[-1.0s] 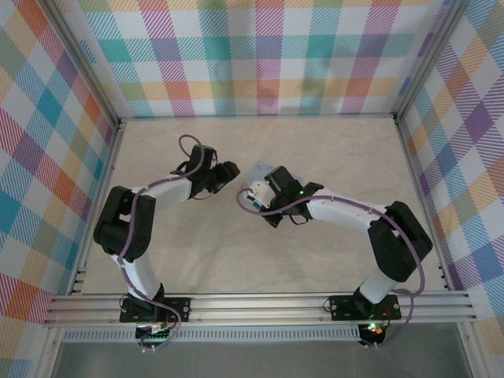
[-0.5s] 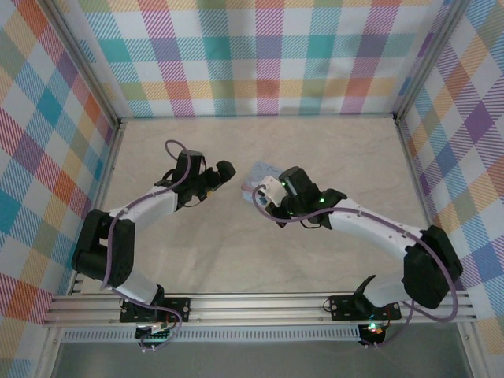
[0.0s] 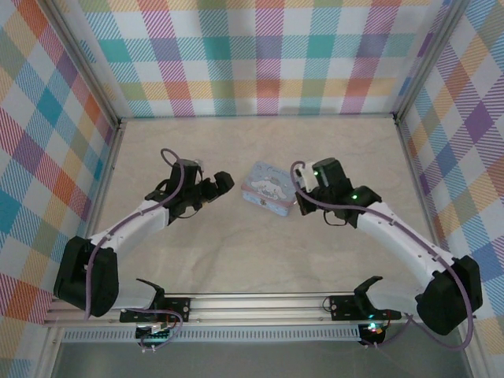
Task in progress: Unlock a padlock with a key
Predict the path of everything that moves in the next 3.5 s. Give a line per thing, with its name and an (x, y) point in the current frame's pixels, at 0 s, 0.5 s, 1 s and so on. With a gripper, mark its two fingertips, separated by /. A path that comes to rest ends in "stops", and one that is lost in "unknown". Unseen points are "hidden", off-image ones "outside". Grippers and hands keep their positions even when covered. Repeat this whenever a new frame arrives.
small key with blue head: (297, 202) (310, 202) (323, 202) (333, 202) stops
robot's left gripper: (210, 192)/(231, 182) (220, 200)/(243, 193) (220, 201)/(243, 194) (219, 203)/(242, 196) (204, 198)/(230, 191) (152, 191)/(181, 185) (148, 191)/(175, 186) (152, 188)/(179, 185)
robot's right gripper: (300, 195)/(301, 195) (338, 199)/(338, 199) (336, 205)/(337, 205) (332, 202)/(338, 202) (328, 185)/(354, 188) (343, 187)/(372, 192) (345, 188)/(373, 192) (340, 184)/(367, 187)

